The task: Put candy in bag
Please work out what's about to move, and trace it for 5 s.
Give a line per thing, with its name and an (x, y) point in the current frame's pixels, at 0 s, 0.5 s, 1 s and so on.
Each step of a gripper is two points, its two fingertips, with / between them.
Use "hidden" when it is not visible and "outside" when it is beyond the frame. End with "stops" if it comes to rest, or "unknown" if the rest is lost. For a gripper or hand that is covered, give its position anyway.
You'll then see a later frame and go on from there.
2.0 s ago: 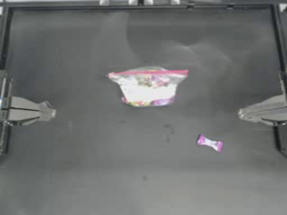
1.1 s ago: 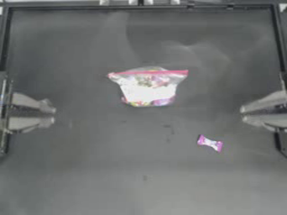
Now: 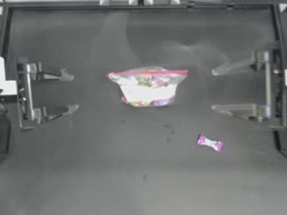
left gripper: (74, 78)/(78, 106) (78, 76)/(84, 103) (83, 74)/(89, 100) (86, 73)/(93, 97) (86, 71)/(93, 95) stops
right gripper: (213, 72)/(212, 107) (187, 66)/(187, 99) (161, 59)/(163, 90) (141, 57)/(142, 86) (126, 59)/(128, 88) (111, 62)/(113, 89) (107, 65)/(109, 88) (107, 66)/(109, 85) (107, 67)/(109, 84) (107, 70)/(109, 81) (108, 72)/(109, 79)

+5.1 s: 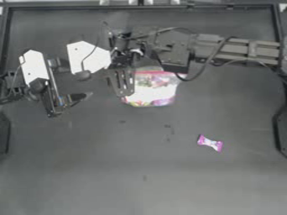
left gripper: (84, 70)/(92, 94) (84, 70)/(92, 94) (84, 70)/(92, 94) (83, 70)/(92, 95) (84, 70)/(92, 95) (86, 70)/(94, 95) (94, 69)/(102, 93) (98, 67)/(107, 91) (103, 67)/(111, 90) (107, 66)/(116, 89) (111, 67)/(119, 88)
right gripper: (108, 72)/(109, 79) (109, 73)/(110, 78) (110, 73)/(110, 77) (110, 74)/(111, 76) (112, 74)/(113, 76) (115, 74)/(115, 76) (117, 73)/(117, 75) stops

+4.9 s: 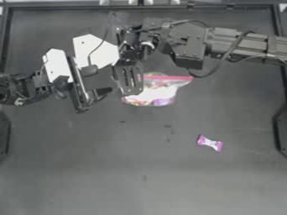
left gripper: (111, 66)/(119, 88) (113, 70)/(118, 84) (114, 73)/(118, 81) (114, 73)/(118, 81) (115, 74)/(118, 80) (117, 77)/(118, 79) (117, 78)/(118, 80) (117, 79)/(118, 81) (117, 80)/(118, 81) (115, 81)/(115, 83) (113, 82)/(114, 83)
right gripper: (117, 73)/(117, 75) (117, 73)/(117, 75) (117, 73)/(117, 75) (117, 73)/(117, 75) (117, 73)/(117, 75) (117, 73)/(118, 75) (118, 74)/(118, 76) (118, 76)/(118, 78) (118, 77)/(119, 80) (118, 79)/(118, 81) (118, 80)/(118, 82)

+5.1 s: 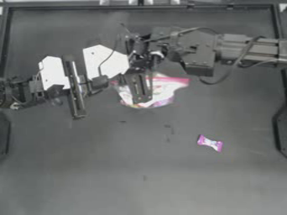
right gripper: (118, 80)/(119, 83) (122, 81)/(123, 83) (126, 81)/(127, 84) (133, 82)/(134, 84) (140, 82)/(140, 84) (149, 82)/(149, 84) (157, 82)/(158, 84) (166, 82)/(166, 84) (171, 82)/(172, 84) (176, 83)/(177, 85) (184, 82)/(184, 84)

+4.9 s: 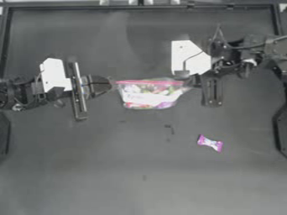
clear zip bag of candy with pink seal: (152, 92) (152, 93) (152, 93) (153, 93) (155, 96) (154, 103) (151, 112) (151, 119) stops
left gripper: (118, 83)/(118, 85) (118, 83)/(118, 85) (118, 83)/(118, 85) (118, 84)/(119, 86) (120, 87)/(120, 89) (118, 95)/(118, 97) (115, 103)/(115, 105) (114, 111)/(114, 112) (115, 111)/(115, 113) (117, 112)/(117, 114) (120, 114)/(120, 116)
right gripper: (183, 82)/(183, 84) (189, 82)/(189, 84) (191, 83)/(192, 85) (193, 83)/(194, 86) (196, 86)/(197, 88) (197, 93)/(197, 95) (195, 101)/(195, 104) (194, 108)/(194, 111) (191, 110)/(191, 113) (188, 112)/(188, 114) (186, 114)/(186, 116)

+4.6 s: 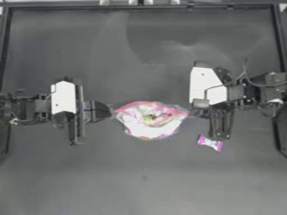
left gripper: (118, 112)/(118, 114) (121, 114)/(121, 116) (125, 116)/(125, 118) (128, 118)/(128, 120) (131, 120)/(131, 122) stops
right gripper: (187, 113)/(187, 115) (185, 114)/(185, 116) (182, 116)/(182, 118) (180, 117)/(180, 120) (179, 119)/(179, 121) (180, 118)/(180, 121) (179, 115)/(179, 124) (179, 109)/(178, 133) (194, 93)/(190, 121) (199, 110)/(196, 138) (203, 120)/(199, 149)

